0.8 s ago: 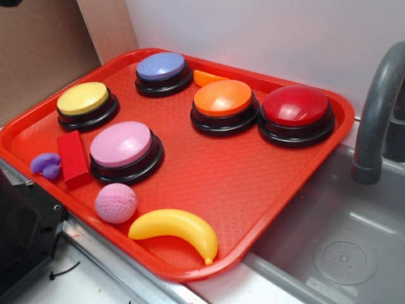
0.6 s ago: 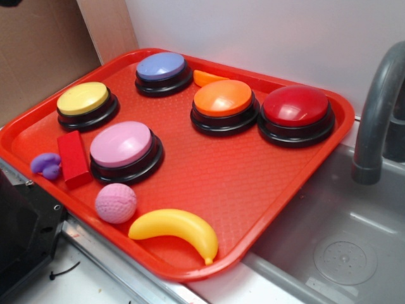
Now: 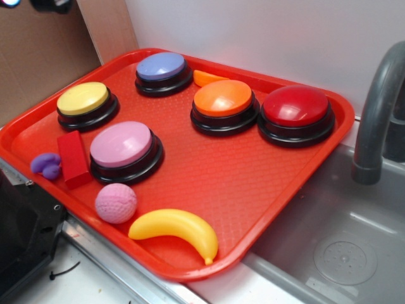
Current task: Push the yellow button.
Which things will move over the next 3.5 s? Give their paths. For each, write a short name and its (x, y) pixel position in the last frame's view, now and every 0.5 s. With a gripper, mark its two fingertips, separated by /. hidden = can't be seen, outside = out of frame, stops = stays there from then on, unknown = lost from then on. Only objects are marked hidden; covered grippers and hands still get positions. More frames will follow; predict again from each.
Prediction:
robot's right gripper: (22, 4)/(62, 9) (60, 55)/(98, 61) (71, 79)/(107, 86) (71, 85)/(106, 93) (63, 80)/(100, 88) (57, 65)/(95, 73) (50, 55)/(89, 63) (46, 49)/(85, 56)

